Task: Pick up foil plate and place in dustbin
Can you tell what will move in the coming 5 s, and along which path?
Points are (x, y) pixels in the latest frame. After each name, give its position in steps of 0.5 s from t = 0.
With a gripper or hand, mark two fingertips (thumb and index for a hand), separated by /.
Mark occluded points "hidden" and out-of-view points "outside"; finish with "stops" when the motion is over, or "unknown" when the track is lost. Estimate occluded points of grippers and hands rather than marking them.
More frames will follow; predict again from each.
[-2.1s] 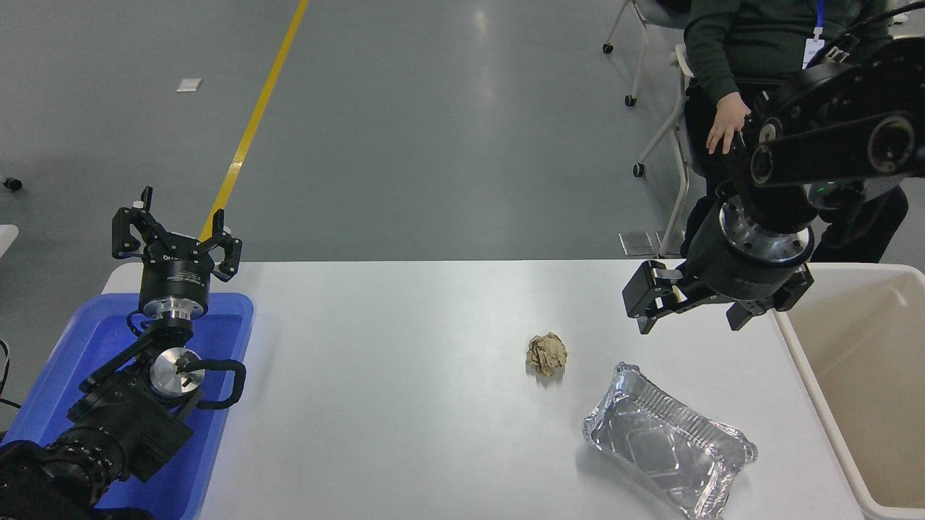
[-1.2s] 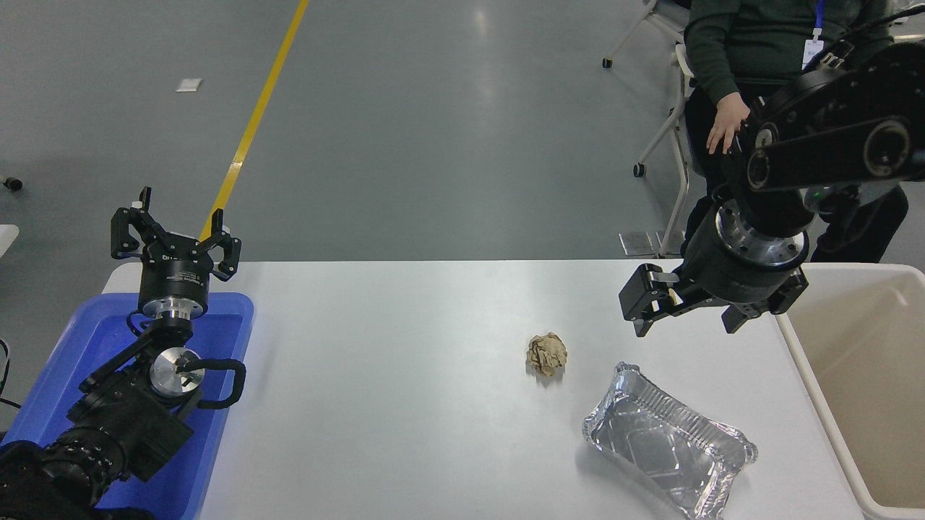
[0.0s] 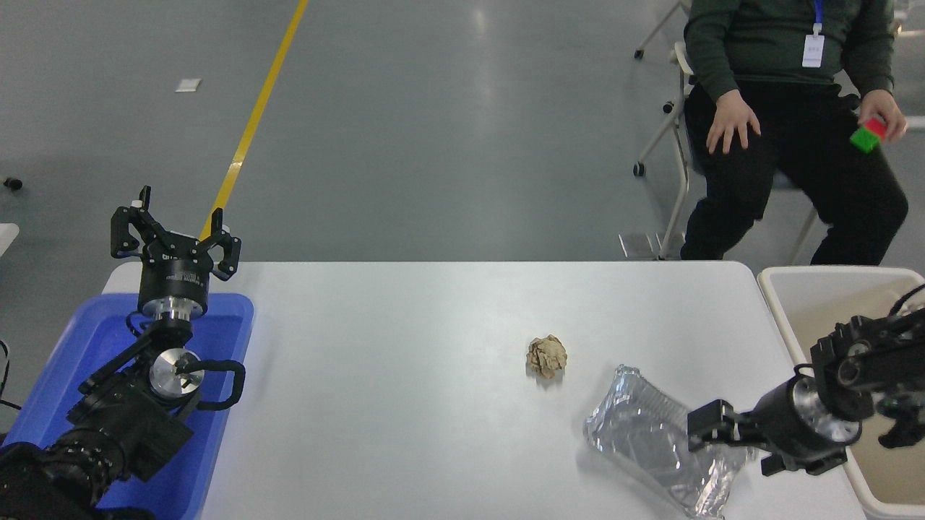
aluminium foil tray: (666, 441) (666, 441) (666, 441) (671, 449) (685, 435) (743, 365) (791, 319) (814, 295) (856, 221) (893, 152) (914, 160)
Rubik's cube: (869, 134) (869, 134) (828, 108) (805, 134) (797, 175) (775, 200) (773, 180) (783, 162) (791, 147) stops
left hand: (760, 133)/(744, 147) (757, 130)/(743, 144) (812, 96)/(808, 125) (803, 119)/(799, 150) (797, 159)/(789, 189) (775, 183)/(765, 212) (769, 167)/(764, 193) (778, 147)/(775, 173) (785, 136)/(778, 155) (782, 135)/(787, 158) (779, 136)/(783, 160)
right hand: (860, 121)/(886, 139) (861, 124)/(885, 140) (833, 95)/(832, 121) (814, 122)/(804, 149) (804, 164)/(793, 192) (782, 188)/(768, 216) (783, 172)/(765, 195) (795, 154)/(778, 176) (798, 137)/(802, 156) outside (798, 140)/(785, 164)
robot's right gripper: (697, 447)/(766, 472) (709, 477)/(774, 505) (715, 476)/(748, 491) (732, 486)/(732, 486) (745, 466)/(745, 466) (808, 379)/(808, 379) (869, 320)/(869, 320) (905, 294)/(905, 294) outside outside outside

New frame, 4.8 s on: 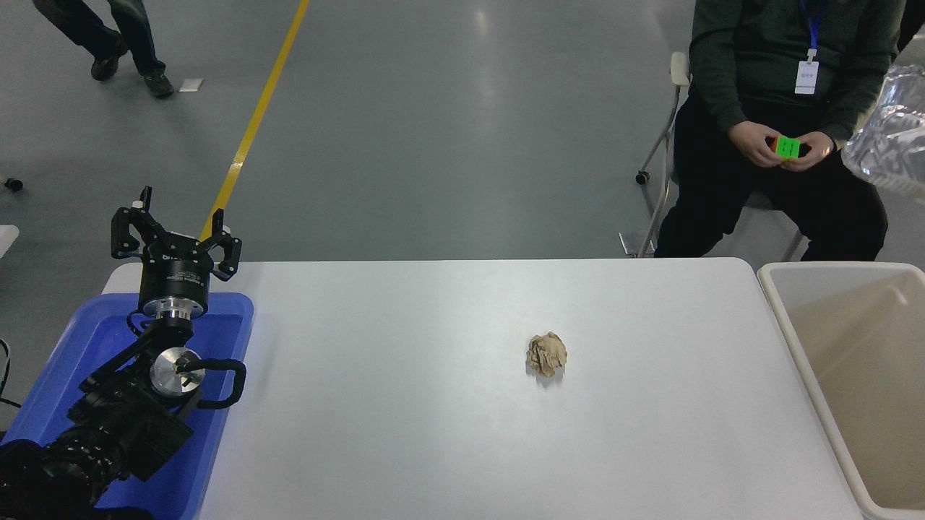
aluminium foil tray: (913, 136) (915, 194) (911, 283) (883, 359) (844, 393) hidden hidden hidden hidden hidden hidden
robot's right gripper: outside outside outside outside outside outside outside (809, 181)/(861, 221) (717, 196)/(786, 210) (654, 244)/(729, 235) (593, 306)/(674, 295)

